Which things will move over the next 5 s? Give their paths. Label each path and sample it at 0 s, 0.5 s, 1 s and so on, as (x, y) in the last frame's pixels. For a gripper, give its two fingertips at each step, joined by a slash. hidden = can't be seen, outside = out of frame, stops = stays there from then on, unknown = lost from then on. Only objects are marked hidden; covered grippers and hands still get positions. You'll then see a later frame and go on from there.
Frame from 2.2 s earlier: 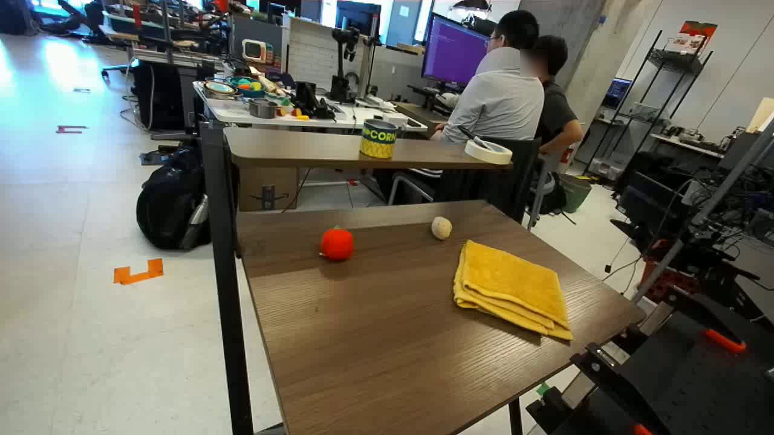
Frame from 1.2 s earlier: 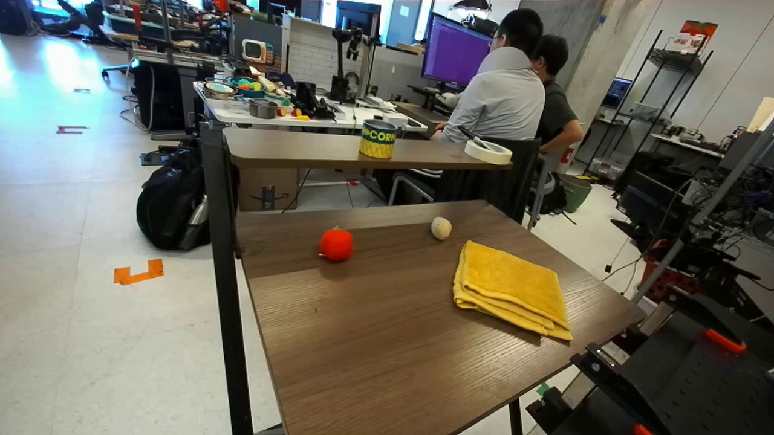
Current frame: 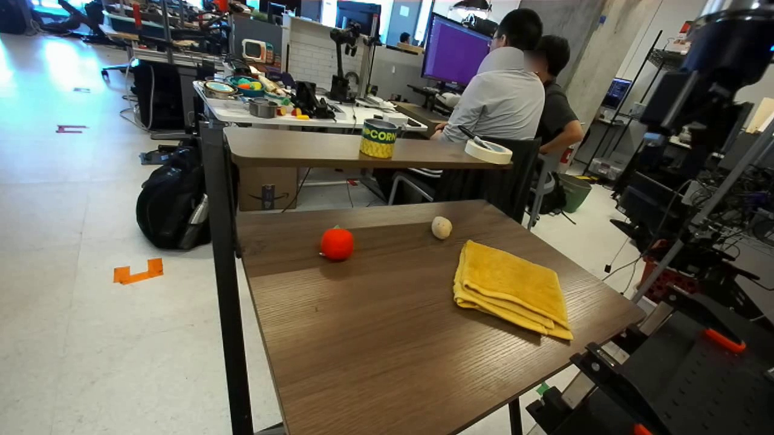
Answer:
folded yellow towel: (510, 289) (510, 289) (510, 289) (511, 283) (511, 274) (511, 265) (503, 257) (492, 249) (505, 253) (535, 272) (530, 277)
gripper: (685, 177)/(648, 168) (587, 211)/(547, 202) (589, 212)/(548, 204) (559, 265)/(518, 266) (544, 288)/(504, 291) (538, 278)/(498, 277) (539, 264)/(502, 255) (508, 247)/(473, 231) (528, 268)/(487, 261) (576, 283)/(528, 288) (568, 281)/(525, 290)

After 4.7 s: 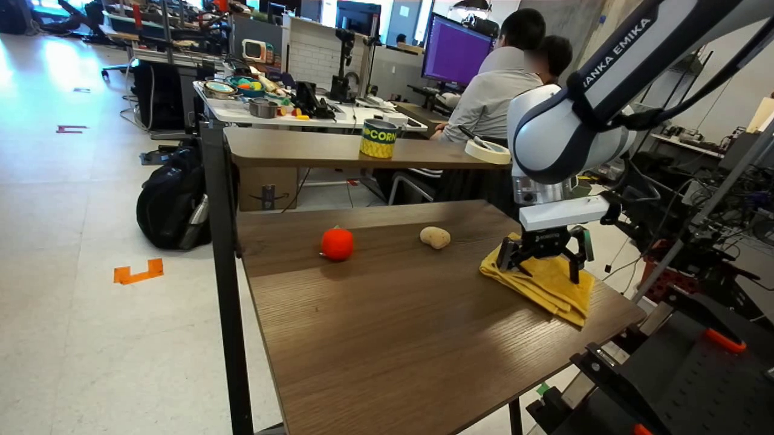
folded yellow towel: (541, 279) (521, 275) (490, 295) (487, 297) (461, 320) (400, 357) (385, 359) (421, 328) (456, 296) (477, 316) (509, 314)
red plush tomato: (336, 244) (336, 244) (336, 244) (336, 244) (336, 244) (336, 244) (337, 240) (338, 234) (338, 227) (335, 225) (331, 223)
beige toy potato: (435, 237) (435, 237) (427, 238) (429, 239) (429, 239) hidden hidden hidden (449, 228) stops
gripper: (574, 282)/(528, 289) (551, 281)/(510, 289) (510, 307)/(470, 318) (511, 304)/(471, 314) (491, 318)/(452, 332) (430, 366)/(383, 408) (403, 324)/(352, 346) (455, 287)/(413, 294) (495, 287)/(453, 295) (496, 336)/(454, 359) (538, 321)/(493, 336)

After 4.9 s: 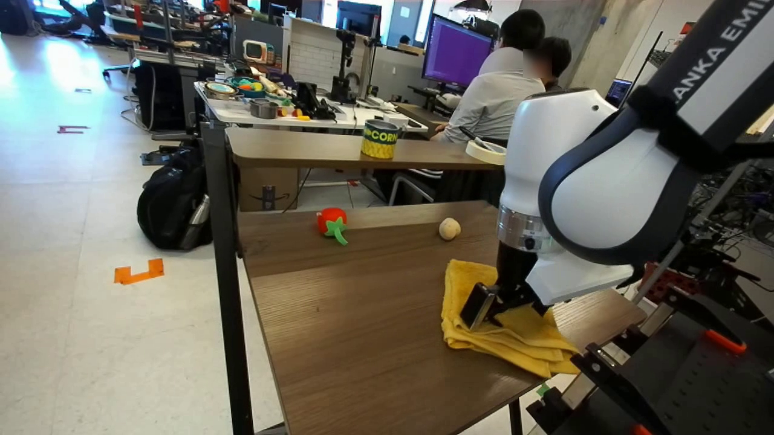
folded yellow towel: (503, 318) (547, 289) (573, 277) (551, 258) (532, 245) (517, 242) (484, 270) (436, 351) (422, 360) (439, 346) (464, 332)
beige toy potato: (449, 228) (449, 228) (449, 228) (449, 228) (449, 228) (449, 228) (438, 229) (430, 233) hidden hidden (428, 233)
gripper: (532, 326)/(487, 342) (576, 304)/(529, 306) (600, 296)/(553, 286) (573, 278)/(533, 263) (553, 268)/(517, 250) (540, 262)/(505, 246) (509, 286)/(469, 277) (476, 350)/(426, 363) (444, 391)/(380, 424) (492, 324)/(442, 335) (501, 300)/(457, 316)

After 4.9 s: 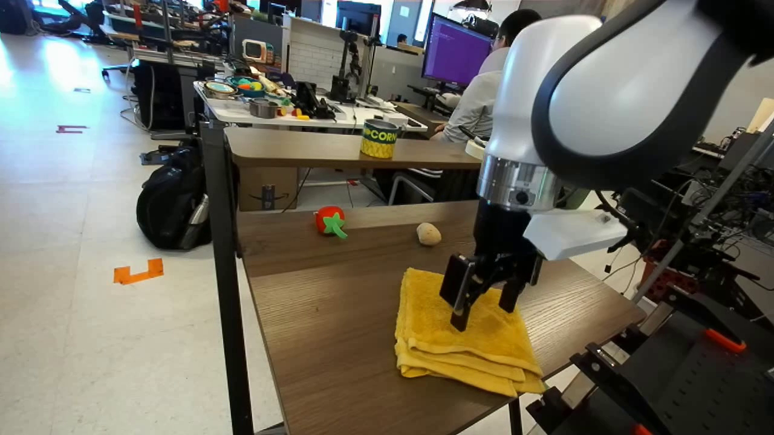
red plush tomato: (330, 221) (330, 221) (330, 221) (330, 221) (330, 221) (330, 221) (330, 221) (330, 221) (330, 221) (327, 221) (368, 210)
gripper: (504, 309)/(460, 326) (487, 245)/(439, 248) (481, 243)/(432, 245) (436, 197)/(388, 186) (397, 190)/(350, 178) (395, 191)/(348, 178) (384, 217)/(338, 209) (372, 220)/(327, 212) (352, 213)/(308, 202) (342, 219)/(317, 212) (332, 219)/(320, 217)

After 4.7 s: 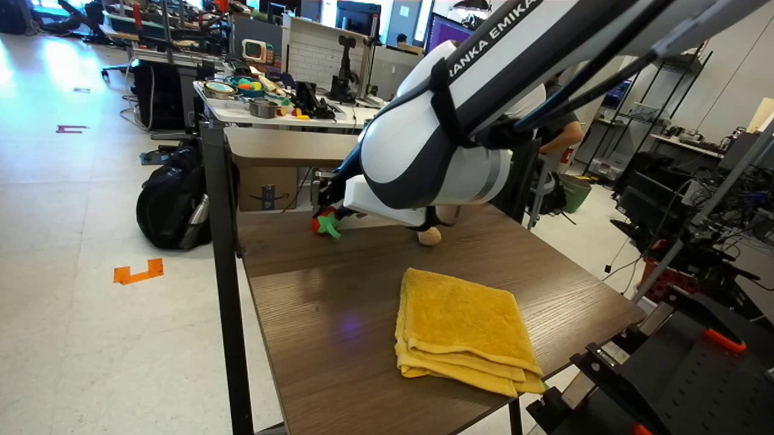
red plush tomato: (325, 221) (389, 204) (453, 187) (502, 207) (507, 208) (499, 205) (495, 210) (492, 217) stops
gripper: (335, 218)/(316, 214) (354, 217)/(343, 215) (449, 180)/(438, 179) (511, 201)/(499, 202) (510, 211)/(500, 209) (505, 204)/(496, 201) (506, 211)/(487, 203) (501, 216)/(465, 205) (459, 205)/(420, 199) (431, 207)/(389, 204) (444, 221)/(404, 222)

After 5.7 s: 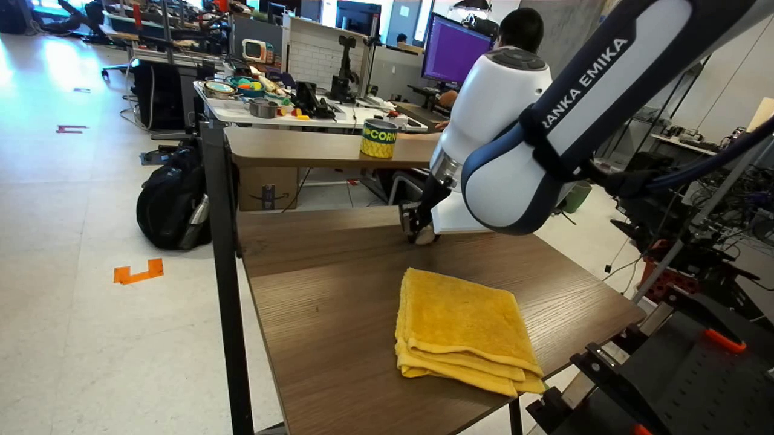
beige toy potato: (424, 234) (378, 222) (332, 209) (302, 213) (304, 242) (307, 241) (317, 241) stops
gripper: (434, 237)/(411, 238) (390, 221)/(383, 222) (304, 187)/(294, 185) (305, 222)/(296, 221) (313, 248)/(296, 248) (316, 226)/(269, 224) (347, 189)/(288, 185) (483, 217)/(435, 221) (521, 239)/(471, 240) (490, 300)/(440, 305) (488, 301)/(438, 306)

